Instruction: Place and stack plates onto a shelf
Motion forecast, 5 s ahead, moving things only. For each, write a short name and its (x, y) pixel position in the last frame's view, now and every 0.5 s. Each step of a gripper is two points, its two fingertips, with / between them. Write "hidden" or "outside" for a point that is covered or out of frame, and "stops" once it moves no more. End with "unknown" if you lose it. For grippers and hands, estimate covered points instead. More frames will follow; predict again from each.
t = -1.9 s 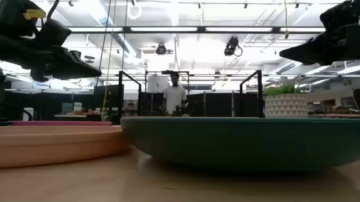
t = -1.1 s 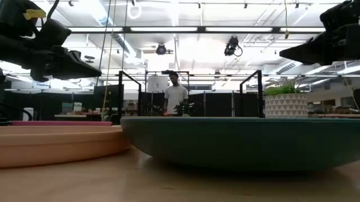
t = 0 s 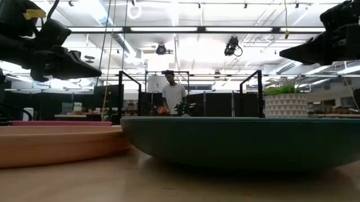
red plate: hidden hidden hidden hidden hidden hidden hidden (308, 129) (268, 89) (218, 86) (212, 92)
dark green plate: (247, 144) (247, 144) (247, 144) (247, 144) (247, 144) (247, 144) (247, 144) (247, 144) (248, 151) stops
robot's left gripper: (101, 74)/(101, 74) (104, 33)/(104, 32) (99, 11)/(99, 10) outside outside outside outside outside outside outside outside
robot's right gripper: (281, 55)/(279, 55) (281, 24)/(280, 28) (283, 31)/(282, 36) (281, 45)/(281, 47) (301, 86)/(298, 90) (313, 120)/(310, 121) (319, 135)/(316, 135) (309, 129)/(308, 129) (267, 89)/(267, 89) (220, 84)/(220, 84) (212, 79)/(212, 79)

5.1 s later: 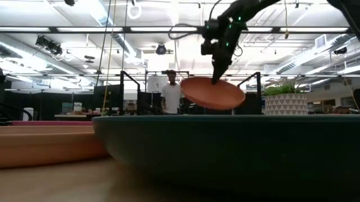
red plate: (213, 94) (215, 101) (217, 108) (218, 110) (218, 109) (218, 110) (218, 110) (219, 111) (219, 111) (219, 111) hidden
dark green plate: (249, 153) (249, 153) (249, 153) (249, 153) (249, 153) (249, 153) (249, 153) (249, 153) (249, 153) (249, 150) (251, 140)
robot's right gripper: (212, 84)/(212, 84) (218, 98)/(218, 98) (218, 96)/(218, 95) (211, 105)/(211, 105) (219, 114)/(217, 114) (218, 100)/(217, 101) (215, 109)/(213, 108) (214, 88)/(213, 89) (249, 70)/(243, 74) (306, 62)/(294, 74) (272, 111)/(268, 122)

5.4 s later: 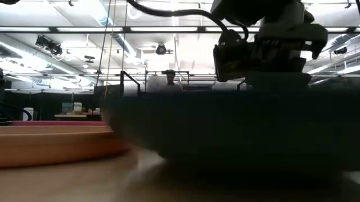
dark green plate: (252, 131) (269, 150) (228, 63) (215, 79) (214, 92) (218, 100) (218, 104) stops
robot's left gripper: outside outside outside outside outside outside outside (88, 36)/(89, 24) (83, 84)/(83, 76) (125, 96)/(125, 89) (174, 114)/(175, 111)
robot's right gripper: (271, 141)/(267, 147) (262, 134)/(262, 134) (240, 77)/(240, 77) (213, 74)/(213, 74) (219, 90)/(219, 91) (221, 92)/(221, 92) (214, 82)/(215, 83) (187, 41)/(188, 43) (179, 9)/(181, 13) outside/(192, 1) outside

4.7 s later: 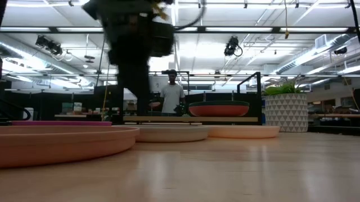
beige plate: (161, 134) (162, 134) (163, 134) (157, 100) (166, 58) (159, 91) (155, 112) (155, 112) (155, 112) (155, 112) (157, 110)
robot's left gripper: (149, 104)/(150, 99) (174, 124)/(177, 121) (168, 143)/(169, 144) (162, 80)/(162, 80) (176, 40)/(176, 40) (166, 91)/(166, 91) (166, 104)/(168, 104) (157, 86)/(159, 86) (172, 106)/(175, 107) (184, 106)/(189, 106) (176, 107)/(180, 106)

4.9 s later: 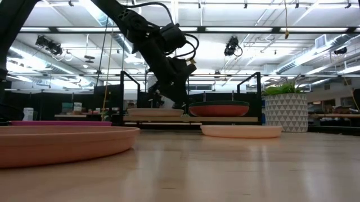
beige plate: (155, 112) (163, 102) (164, 109) (163, 113) stops
peach plate: (241, 131) (241, 131) (241, 131) (241, 131) (241, 131) (241, 131) (238, 125) (218, 78) (174, 57) (161, 95) (160, 103)
robot's left gripper: (183, 105)/(188, 104) (178, 113)/(182, 113) (176, 112)/(180, 112) (176, 79)/(178, 77) (228, 76)/(230, 71) (245, 119)/(247, 118) (235, 137)/(235, 138) (219, 35)/(219, 35) (181, 46)/(181, 46) (173, 88)/(173, 88) (171, 97)/(171, 97)

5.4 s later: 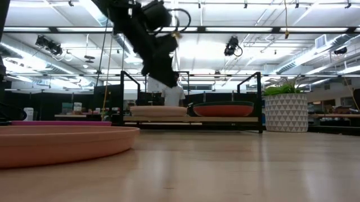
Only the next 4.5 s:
pale green plate: hidden hidden hidden hidden hidden hidden (301, 93) (228, 38) (186, 30) (165, 56)
robot's left gripper: (174, 87)/(177, 85) (170, 16)/(172, 10) outside outside outside (158, 1)/outside (157, 19)/(160, 10) (164, 44)/(172, 31) (143, 19)/(149, 10) outside
robot's right gripper: outside outside outside outside outside outside (268, 101)/(268, 101) (223, 50)/(223, 50) (203, 42)/(203, 43) (184, 61)/(184, 61)

